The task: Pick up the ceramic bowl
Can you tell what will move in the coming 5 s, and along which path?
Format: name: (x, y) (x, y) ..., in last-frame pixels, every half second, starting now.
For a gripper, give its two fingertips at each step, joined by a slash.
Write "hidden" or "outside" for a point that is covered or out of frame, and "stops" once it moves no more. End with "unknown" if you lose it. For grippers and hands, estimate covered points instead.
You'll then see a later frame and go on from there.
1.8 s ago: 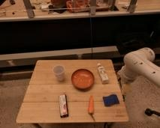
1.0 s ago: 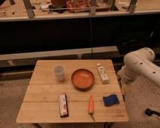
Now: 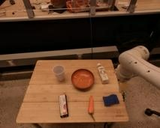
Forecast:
robot's right gripper: (120, 90)/(115, 73) (117, 88)/(110, 71) (112, 86)/(104, 69) (110, 84)/(100, 68) (107, 83)/(97, 68) (105, 82)/(93, 68) (102, 82)/(90, 69) (100, 82)/(87, 70) (98, 83)/(85, 71) (96, 84)/(84, 72) (96, 84)/(84, 73)

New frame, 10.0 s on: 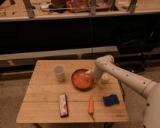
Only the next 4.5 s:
brown ceramic bowl: (83, 79) (83, 79) (83, 79) (83, 79) (83, 79) (83, 79) (83, 79) (83, 77) (83, 74) (82, 73)
robot's right gripper: (96, 85)/(84, 75) (96, 85)/(84, 76) (96, 85)/(84, 76) (96, 85)/(84, 76) (96, 86)/(84, 76) (96, 86)/(85, 77) (96, 85)/(85, 77) (92, 82)/(88, 79) (92, 77)/(90, 76) (92, 75)/(91, 75)

